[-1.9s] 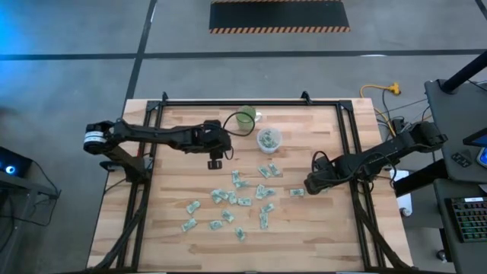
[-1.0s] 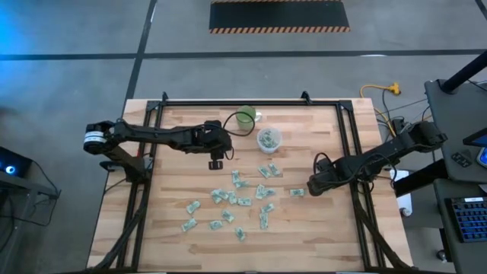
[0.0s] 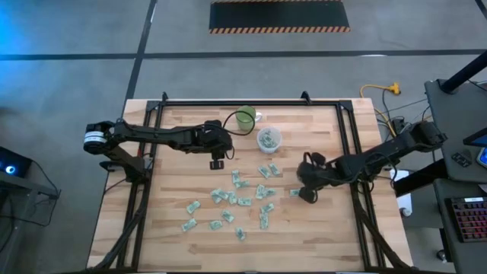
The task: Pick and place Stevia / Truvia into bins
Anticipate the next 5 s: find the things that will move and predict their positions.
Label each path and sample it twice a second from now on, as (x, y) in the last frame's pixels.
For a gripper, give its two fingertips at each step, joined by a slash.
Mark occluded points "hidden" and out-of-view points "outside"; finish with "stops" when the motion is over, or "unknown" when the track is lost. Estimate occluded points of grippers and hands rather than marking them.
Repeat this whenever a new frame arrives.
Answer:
green sweetener packet: hidden hidden (277, 129) (270, 135) stops
green sweetener packet: (235, 177) (235, 177) (235, 177) (235, 177) (235, 177) (235, 177) (235, 177) (235, 177) (237, 174) (243, 168) (256, 148)
robot's left gripper: (226, 141)/(226, 149) (226, 141)/(226, 149) (225, 143)/(226, 150) (226, 147)/(227, 155) (234, 164)/(232, 171) (238, 172)/(236, 179) (236, 174)/(235, 178) (235, 175)/(234, 177) (235, 174)/(234, 176) (241, 167)/(241, 167) (258, 149)/(258, 149)
robot's right gripper: (299, 177)/(299, 177) (281, 143)/(281, 143) (278, 130)/(278, 130) (271, 135)/(272, 132) (273, 142)/(274, 136) (276, 148)/(276, 143) (276, 148)/(277, 144) (277, 148)/(277, 145) (277, 148)/(277, 145) (277, 148)/(278, 146) (284, 155)/(285, 152)

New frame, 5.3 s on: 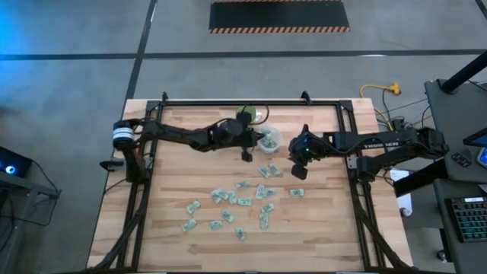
robot's left gripper: (264, 135)/(264, 135) (268, 131)/(268, 132) (262, 131)/(262, 139) (240, 146)/(240, 155) (225, 154)/(225, 162) stops
robot's right gripper: (289, 159)/(290, 157) (290, 163)/(291, 161) (293, 172)/(293, 170) (295, 188)/(295, 185) (293, 192)/(294, 190) (293, 192)/(293, 191) (290, 191)/(290, 191) (273, 163)/(273, 163) (275, 126)/(275, 126) (272, 125)/(272, 125) (268, 133)/(269, 130)

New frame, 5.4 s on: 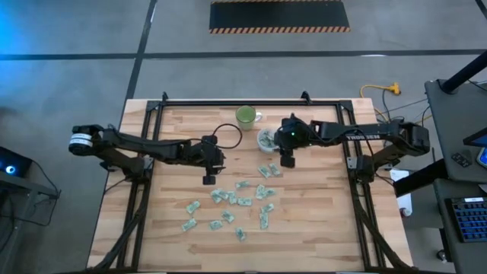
green sweetener packet: (274, 169) hidden hidden hidden hidden hidden (273, 157) (271, 147) (269, 135) stops
robot's left gripper: (225, 158)/(225, 166) (227, 160)/(227, 168) (227, 160)/(227, 168) (227, 161)/(227, 168) (227, 160)/(227, 168) (227, 160)/(227, 168) (227, 160)/(227, 168) (228, 160)/(228, 168) (228, 161)/(228, 168) (237, 179)/(234, 187) (243, 183)/(240, 189)
robot's right gripper: (273, 150)/(273, 144) (276, 172)/(275, 167) (275, 174)/(275, 171) (276, 175)/(276, 172) (278, 175)/(278, 173) (279, 177)/(279, 177) (276, 162)/(276, 162) (274, 140)/(274, 140) (271, 139)/(272, 135) (271, 143)/(273, 138) (277, 148)/(278, 144)

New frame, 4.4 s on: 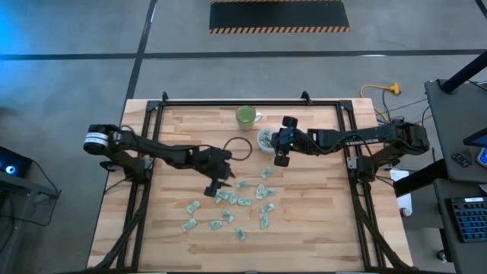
green sweetener packet: (242, 184) (242, 184) (243, 184) (252, 172) (264, 156) (267, 146) (270, 138) stops
robot's left gripper: (235, 178)/(232, 185) (243, 182)/(240, 189) (242, 185)/(241, 187) (251, 173)/(251, 173) (265, 150)/(265, 151) (264, 130)/(264, 131) (268, 132)/(268, 135) (262, 131)/(262, 138) (229, 148)/(228, 155) (216, 153)/(215, 161) (217, 153)/(216, 160)
robot's right gripper: (271, 142)/(272, 136) (275, 147)/(276, 143) (282, 154)/(282, 151) (287, 172)/(287, 169) (281, 178)/(281, 175) (279, 177)/(279, 174) (280, 176)/(280, 173) (275, 176)/(275, 174) (267, 181)/(267, 178) (264, 174)/(264, 172) (266, 177)/(265, 170)

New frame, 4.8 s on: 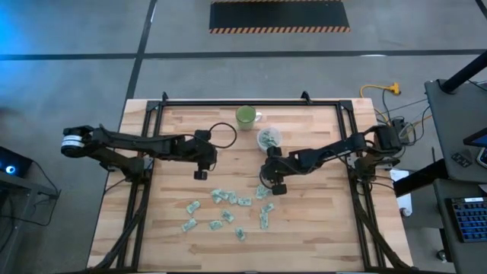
robot's left gripper: (217, 153)/(216, 160) (217, 153)/(216, 160) (217, 153)/(216, 160) (217, 153)/(216, 160) (218, 153)/(217, 160) (218, 153)/(217, 160) (218, 153)/(217, 160) (218, 152)/(218, 160) (218, 153)/(218, 160) (217, 173)/(215, 180) (223, 187)/(220, 193)
robot's right gripper: (265, 176)/(265, 171) (266, 177)/(265, 170) (267, 177)/(266, 172) (267, 176)/(267, 176) (265, 173)/(265, 172) (265, 153)/(265, 152) (268, 140)/(268, 139) (270, 138)/(270, 136) (272, 141)/(274, 134) (281, 156)/(283, 148) (288, 164)/(289, 156)

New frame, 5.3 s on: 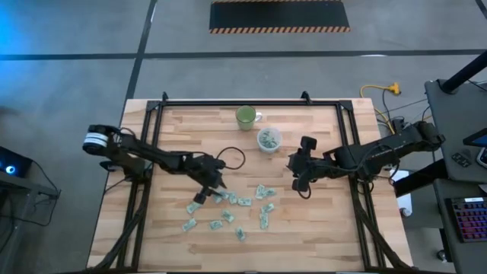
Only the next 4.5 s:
green sweetener packet: (222, 194) (223, 194) (227, 188) (240, 167) (250, 147) (257, 142) (265, 137) stops
robot's left gripper: (226, 189)/(223, 195) (226, 191)/(224, 196) (228, 185)/(227, 186) (245, 165)/(245, 166) (250, 141)/(250, 142) (257, 125)/(258, 127) (270, 129)/(270, 130) (269, 132)/(269, 135) (265, 133)/(265, 141) (236, 157)/(233, 165)

